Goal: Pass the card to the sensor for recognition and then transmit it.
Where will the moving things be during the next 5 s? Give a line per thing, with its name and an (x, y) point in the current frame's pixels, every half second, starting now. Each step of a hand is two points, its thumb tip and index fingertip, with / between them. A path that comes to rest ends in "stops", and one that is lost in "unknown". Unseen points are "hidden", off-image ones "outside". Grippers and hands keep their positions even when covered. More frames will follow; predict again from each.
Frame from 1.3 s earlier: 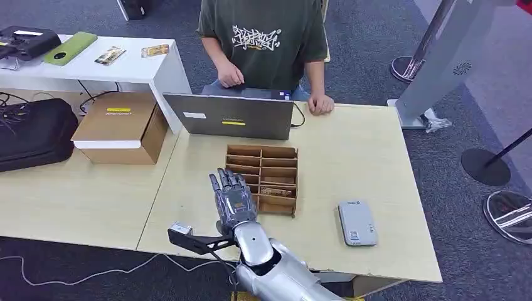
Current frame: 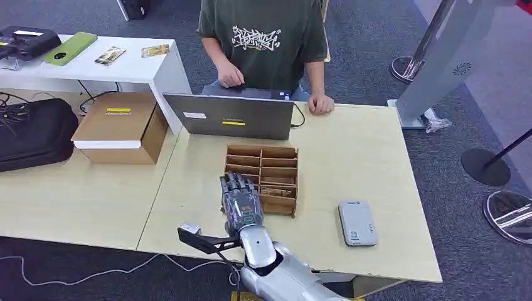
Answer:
five-fingered robot hand: (230, 214)/(222, 178) (231, 212)/(224, 176) (233, 207)/(227, 171) (234, 203)/(228, 166) (235, 203)/(229, 165) (238, 204)/(232, 168) (239, 205)/(233, 170) (241, 201)/(236, 177) (244, 196)/(241, 184) (245, 190)/(242, 178) (281, 173)/(282, 161)
human hand on the right: (311, 109)/(317, 113) (311, 109)/(317, 113) (311, 109)/(317, 113) (311, 109)/(317, 113) (311, 109)/(317, 113) (311, 109)/(317, 113) (311, 109)/(317, 113) (311, 109)/(317, 113) (311, 109)/(317, 113) (311, 109)/(317, 113) (324, 114)/(324, 118)

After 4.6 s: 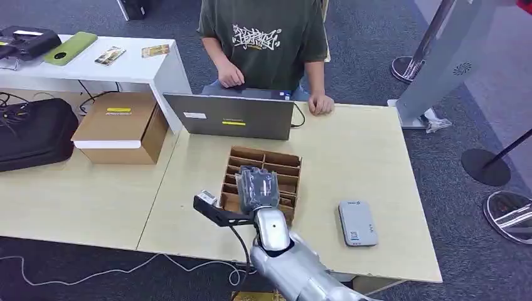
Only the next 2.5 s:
small tan printed card: hidden hidden hidden (372, 121) (357, 73) (315, 52)
five-fingered robot hand: (244, 186)/(241, 174) (295, 168)/(297, 156) (345, 149)/(353, 139) (372, 123)/(385, 116) (360, 77)/(372, 68) (311, 58)/(320, 49)
human hand on the left: (244, 79)/(240, 84) (237, 78)/(234, 83) (231, 78)/(228, 82) stops
human hand on the right: (311, 109)/(317, 113) (329, 115)/(327, 120) (348, 121)/(338, 126) (366, 112)/(354, 121) (351, 71)/(347, 79) (311, 53)/(307, 65)

